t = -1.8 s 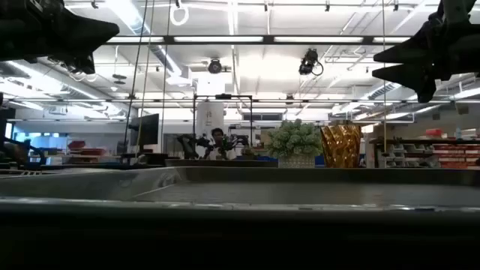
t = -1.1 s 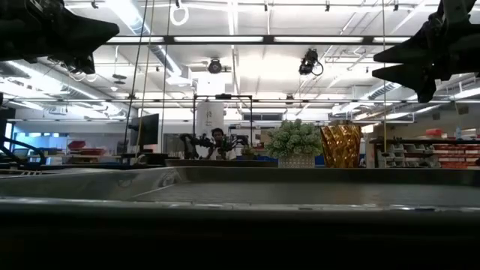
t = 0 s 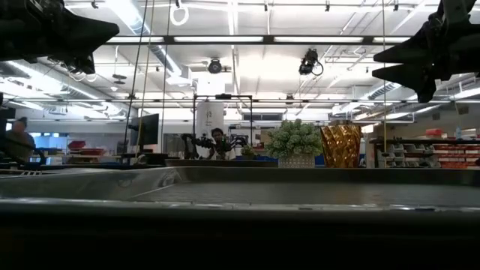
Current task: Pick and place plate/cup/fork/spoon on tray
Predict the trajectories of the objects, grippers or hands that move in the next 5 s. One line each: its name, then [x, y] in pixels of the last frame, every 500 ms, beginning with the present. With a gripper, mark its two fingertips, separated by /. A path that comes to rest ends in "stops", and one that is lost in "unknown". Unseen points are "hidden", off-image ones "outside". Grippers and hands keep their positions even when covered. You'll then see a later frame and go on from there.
robot's left gripper: [118, 29]/[117, 28] [116, 20]/[115, 18] [114, 11]/[113, 9] outside [119, 17]/[117, 13] [124, 27]/[123, 24] outside [124, 18]/[124, 15] stops
robot's right gripper: [373, 60]/[372, 73] [373, 59]/[372, 72] [369, 52]/[370, 62] [364, 56]/[367, 66] [358, 84]/[364, 91] [343, 100]/[350, 103] [343, 101]/[350, 103] [334, 116]/[338, 118] [342, 124]/[343, 124] [343, 129]/[343, 129] [344, 129]/[344, 129]

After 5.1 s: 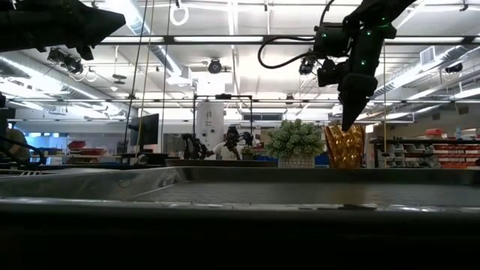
amber textured cup: [345, 147] [349, 141] [359, 125] [385, 112] [434, 116] [455, 127] [455, 138] stops
robot's left gripper: [125, 20]/[124, 17] [125, 20]/[125, 17] [126, 24]/[126, 21] [127, 25]/[126, 22] [127, 25]/[126, 22] [127, 26]/[126, 23] [127, 27]/[127, 24] [127, 27]/[127, 24] [131, 44]/[130, 40] [131, 57]/[131, 52] [131, 63]/[131, 58]
robot's right gripper: [344, 129]/[344, 129] [348, 123]/[348, 123] [358, 98]/[358, 98] [385, 73]/[385, 73] [436, 66]/[436, 67] [453, 86]/[453, 86] [464, 103]/[464, 103] [465, 105]/[463, 108] [421, 58]/[419, 67] [321, 64]/[322, 68] [274, 122]/[270, 115]

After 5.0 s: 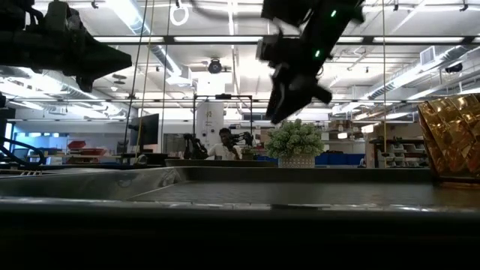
dark round plate: [221, 165] [221, 165] [221, 165] [233, 159] [234, 155] [236, 132] [273, 116] [371, 105] [409, 140] [419, 169] [420, 174]
robot's left gripper: [131, 63]/[131, 58] [131, 68]/[131, 64] [131, 68]/[131, 64] [131, 68]/[131, 64] [131, 67]/[131, 62] [131, 67]/[131, 62] [131, 65]/[131, 61] [131, 63]/[132, 59] [131, 63]/[131, 59] [131, 63]/[131, 59] [126, 50]/[121, 43]
robot's right gripper: [274, 122]/[270, 115] [267, 163]/[262, 156] [262, 166]/[260, 163] [260, 166]/[260, 166] [264, 151]/[264, 151] [273, 121]/[273, 121] [335, 95]/[335, 95] outside outside outside outside

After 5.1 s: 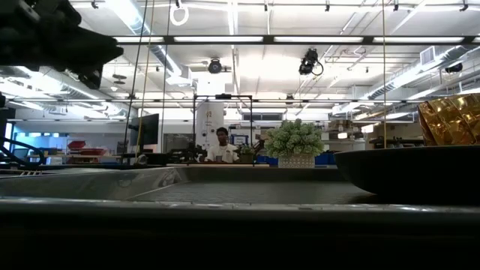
robot's left gripper: [122, 49]/[115, 41] [113, 57]/[106, 49] [115, 74]/[110, 64] [99, 98]/[98, 90] [108, 105]/[110, 100] [79, 117]/[82, 115] [56, 149]/[60, 148] [59, 131]/[64, 129] [33, 179]/[51, 179] [7, 156]/[35, 154] outside
robot's right gripper: outside/[391, 1] [328, 78]/[319, 74] [294, 85]/[292, 84] [277, 71]/[276, 70] [247, 72]/[245, 70] [238, 67]/[237, 66] [253, 75]/[253, 73] [274, 55]/[274, 54] [274, 54]/[273, 53] [274, 52]/[273, 51] [278, 52]/[276, 51]

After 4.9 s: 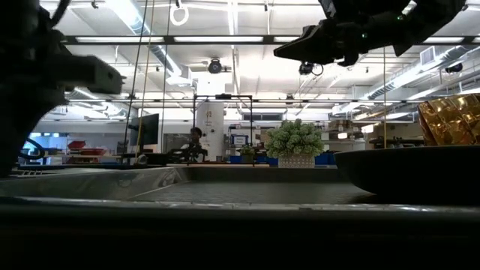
fork with orange handle: [17, 175] [17, 175] [31, 175] [42, 166] [69, 147] [166, 157] [235, 164] [263, 173] [278, 185] [279, 190] [280, 191]
robot's left gripper: outside outside/[5, 202] outside outside [66, 149]/[69, 149] [192, 146]/[194, 145] [250, 160]/[253, 159] [275, 155]/[277, 154] [285, 180]/[288, 179] [277, 182]/[287, 178] [275, 189]/[284, 186]
robot's right gripper: [278, 53]/[276, 52] [278, 46]/[276, 45] [278, 44]/[276, 43] [278, 44]/[276, 43] [281, 53]/[280, 52] [291, 58]/[290, 57] [301, 52]/[299, 51] [301, 51]/[299, 50] [301, 49]/[299, 48] stops

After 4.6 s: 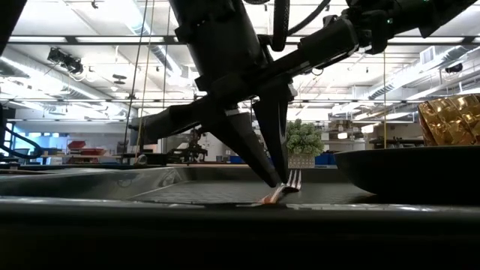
robot's left gripper: [277, 183]/[287, 180] [274, 190]/[283, 187] [273, 191]/[283, 188] [288, 180]/[288, 180] [304, 169]/[305, 169] [316, 185]/[316, 185] [317, 178]/[317, 178] [315, 176]/[315, 176] [302, 182]/[303, 182] [254, 131]/[255, 130] [90, 95]/[92, 95]

